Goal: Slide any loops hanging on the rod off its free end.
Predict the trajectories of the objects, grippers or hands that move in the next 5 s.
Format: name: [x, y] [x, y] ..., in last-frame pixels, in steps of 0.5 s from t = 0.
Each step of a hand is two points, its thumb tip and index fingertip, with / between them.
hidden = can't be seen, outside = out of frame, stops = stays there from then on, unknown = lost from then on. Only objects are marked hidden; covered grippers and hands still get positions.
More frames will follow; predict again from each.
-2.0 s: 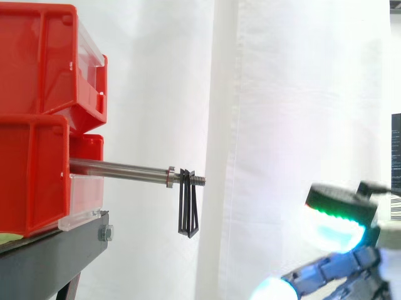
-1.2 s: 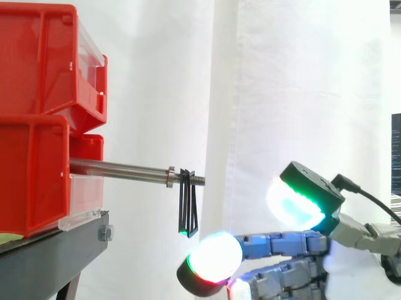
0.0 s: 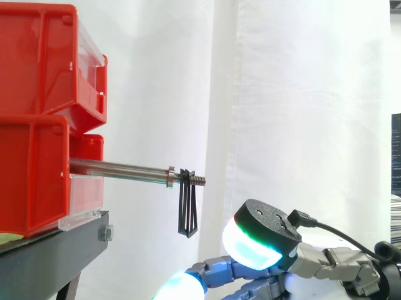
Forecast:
black rectangular loop: [184, 202] [184, 202] [184, 202] [185, 201] [186, 200] [186, 198] [186, 197] [179, 203] [171, 203] [171, 196] [175, 199]
black rectangular loop: [189, 203] [189, 203] [189, 203] [190, 203] [191, 202] [194, 199] [194, 197] [185, 204] [177, 203] [179, 196] [182, 199]
black rectangular loop: [193, 204] [193, 204] [193, 204] [195, 203] [196, 203] [198, 200] [199, 197] [192, 205] [184, 204] [183, 197] [187, 202]
robot hand with glowing fingertips: [229, 236]/[164, 299] [222, 214]/[155, 279] [219, 192]/[156, 256] [215, 202]/[159, 255] [211, 211]/[162, 254] [209, 215]/[169, 252] [209, 214]/[172, 250] [196, 225]/[160, 267] [182, 225]/[146, 267] [187, 212]/[148, 254] [192, 214]/[153, 257]

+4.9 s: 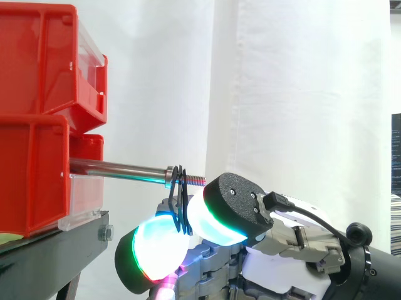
black rectangular loop: [175, 199] [174, 198] [188, 193] [234, 173] [241, 167] [248, 161] [248, 159] [244, 159] [239, 145] hidden hidden
black rectangular loop: [182, 199] [182, 198] [196, 192] [243, 166] [260, 151] [277, 136] [264, 132] [255, 139] [252, 123] [272, 119] [276, 78]
black rectangular loop: [187, 202] [189, 200] [202, 194] [251, 169] [270, 176] [289, 183] [302, 187] hidden hidden hidden hidden
robot hand with glowing fingertips: [193, 212]/[151, 257] [191, 219]/[159, 258] [208, 210]/[179, 249] [260, 178]/[235, 213] [270, 166]/[245, 200] [280, 155]/[254, 187] [279, 140]/[260, 180] [278, 136]/[262, 179] [275, 116]/[263, 159] [296, 109]/[287, 152] [307, 65]/[291, 104]

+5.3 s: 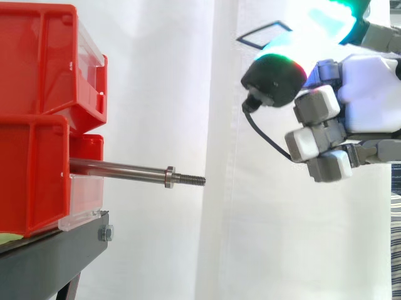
robot's hand: [336, 60] [339, 52] [341, 52] [344, 52] stops

